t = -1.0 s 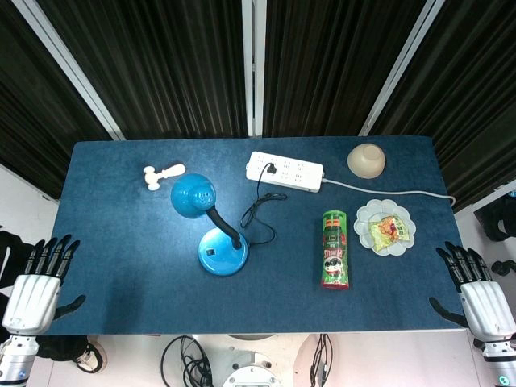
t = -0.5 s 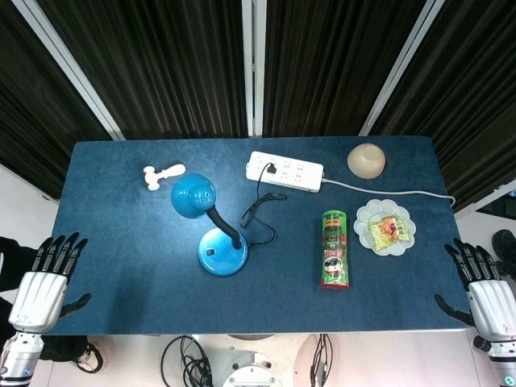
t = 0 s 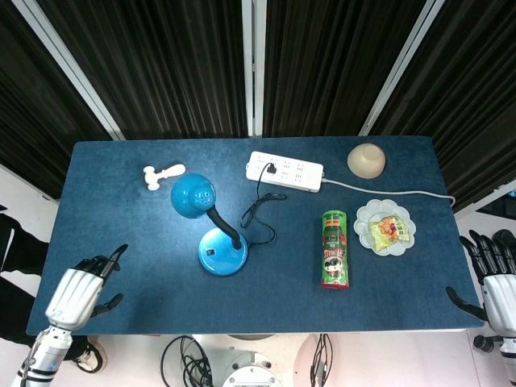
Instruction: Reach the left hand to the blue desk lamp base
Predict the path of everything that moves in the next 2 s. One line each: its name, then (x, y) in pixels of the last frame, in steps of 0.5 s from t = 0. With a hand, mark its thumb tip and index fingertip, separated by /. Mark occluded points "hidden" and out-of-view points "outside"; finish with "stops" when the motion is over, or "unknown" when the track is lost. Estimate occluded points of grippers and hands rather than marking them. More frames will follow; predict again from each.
left robot hand: (122, 295)/(127, 245) (165, 281)/(181, 248) (186, 281)/(203, 252) (190, 281)/(209, 252) (192, 280)/(213, 252)
right robot hand: (447, 288)/(460, 237) (460, 287)/(476, 235) (464, 285)/(482, 234) (467, 287)/(487, 236) (468, 288)/(488, 236)

